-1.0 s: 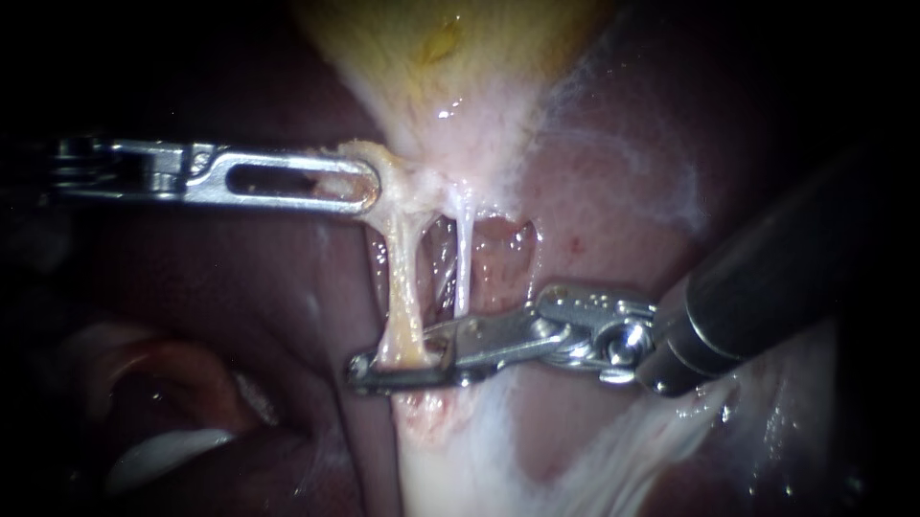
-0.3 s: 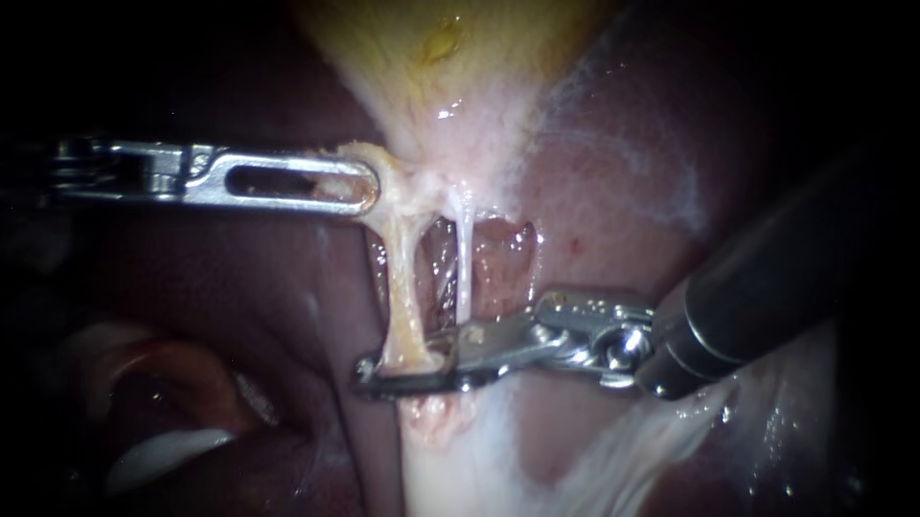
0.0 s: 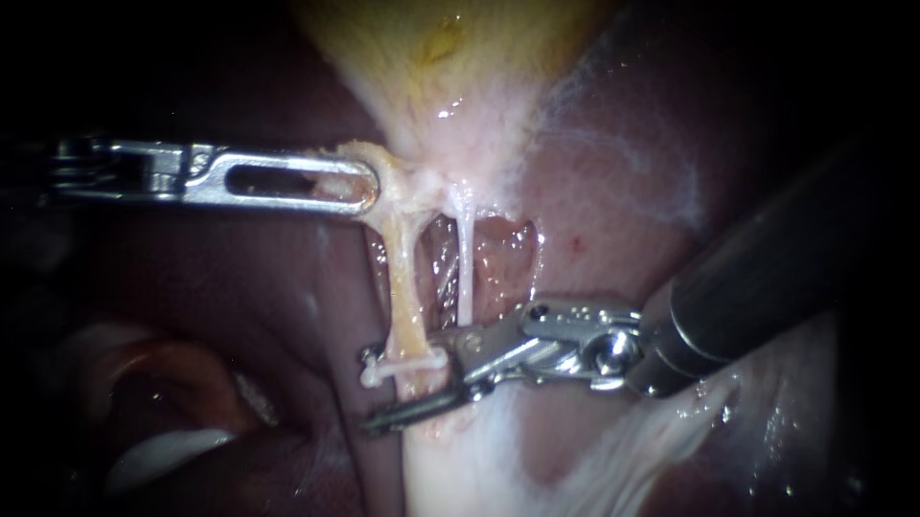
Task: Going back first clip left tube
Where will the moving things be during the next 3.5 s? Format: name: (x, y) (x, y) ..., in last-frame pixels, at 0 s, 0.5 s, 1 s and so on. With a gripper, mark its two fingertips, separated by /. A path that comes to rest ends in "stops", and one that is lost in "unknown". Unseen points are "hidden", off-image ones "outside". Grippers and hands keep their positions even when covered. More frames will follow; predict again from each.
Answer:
white surgical clip: (404, 368) (407, 365) (408, 363) (407, 363) (409, 364) (415, 369) (423, 377) (425, 379)
yellowish duct tube: (405, 302) (406, 300) (407, 299) (408, 299) (410, 299) (419, 304) (433, 310) (438, 313)
left gripper: (378, 187)/(372, 180) (378, 189)/(372, 182) (377, 190)/(372, 182) (376, 190)/(370, 182) (379, 190)/(373, 183) (399, 196)/(394, 188) (428, 206)/(423, 197) (437, 211)/(431, 201)
right gripper: (365, 355)/(362, 427) (373, 332)/(378, 409) (421, 302)/(428, 384) (494, 267)/(502, 355) (545, 248)/(553, 339) (558, 251)/(566, 342) stops

